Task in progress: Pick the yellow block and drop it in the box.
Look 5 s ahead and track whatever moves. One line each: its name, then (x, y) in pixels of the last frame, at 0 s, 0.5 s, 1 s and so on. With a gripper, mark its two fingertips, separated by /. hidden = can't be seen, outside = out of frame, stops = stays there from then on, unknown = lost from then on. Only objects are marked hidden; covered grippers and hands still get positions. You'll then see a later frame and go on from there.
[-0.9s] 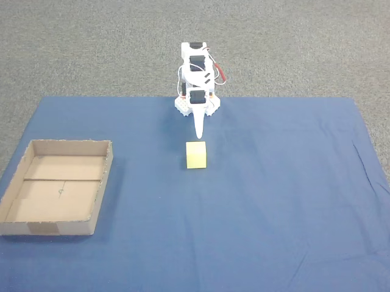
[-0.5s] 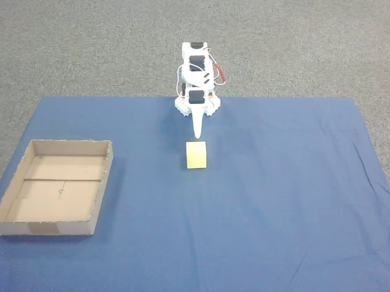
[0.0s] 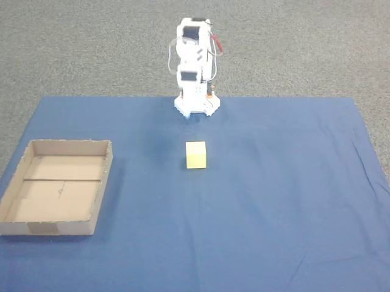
yellow block: (196, 155) (196, 154) (191, 145) (151, 116) (69, 139) (39, 176) (35, 184) stops
white robot gripper: (187, 117)/(188, 114) (191, 156)/(192, 142) (190, 152)/(191, 140) (148, 119)/(157, 113) (59, 139)/(79, 134) (48, 163)/(69, 161) (142, 96)/(158, 94) (184, 117)/(189, 115) (195, 137)/(195, 134) stops

